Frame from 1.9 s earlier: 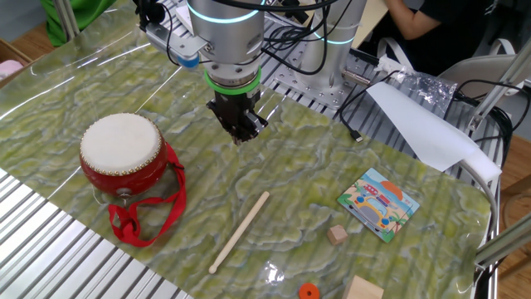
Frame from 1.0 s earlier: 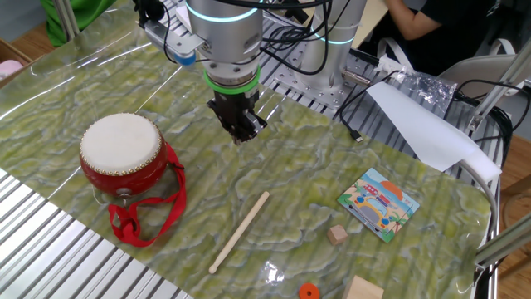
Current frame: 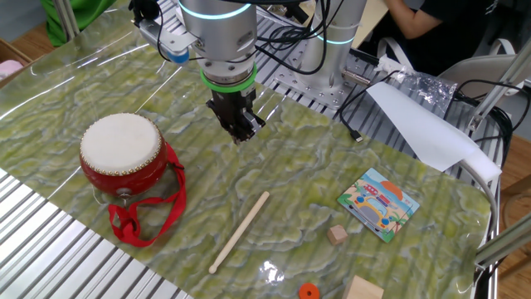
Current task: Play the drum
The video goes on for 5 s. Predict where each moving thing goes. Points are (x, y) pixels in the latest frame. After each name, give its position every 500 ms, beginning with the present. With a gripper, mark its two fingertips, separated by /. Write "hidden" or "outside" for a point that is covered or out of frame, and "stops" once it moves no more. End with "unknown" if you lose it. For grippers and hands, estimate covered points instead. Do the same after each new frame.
gripper: (239, 143)/(239, 143) (239, 143)/(239, 143) (239, 143)/(239, 143) (240, 143)/(240, 143) (240, 137)/(240, 137) (242, 137)/(242, 137) (243, 137)/(243, 137) (244, 139)/(244, 139) (247, 149)/(247, 149) (251, 160)/(251, 160) (253, 172)/(253, 172)

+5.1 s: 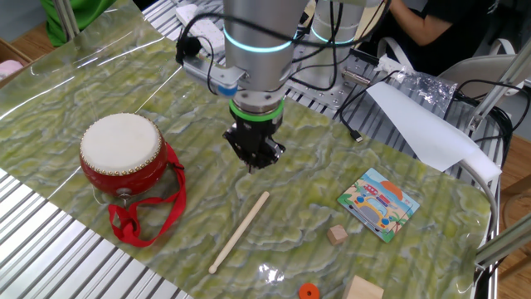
gripper: (253, 172)/(253, 172) (264, 180)/(264, 180) (263, 187)/(263, 187) (262, 192)/(262, 192) (262, 195)/(262, 195) (260, 198)/(260, 198) (260, 201)/(260, 201) (259, 202)/(259, 202) (260, 204)/(260, 204) (263, 206)/(257, 203) (266, 210)/(252, 202)

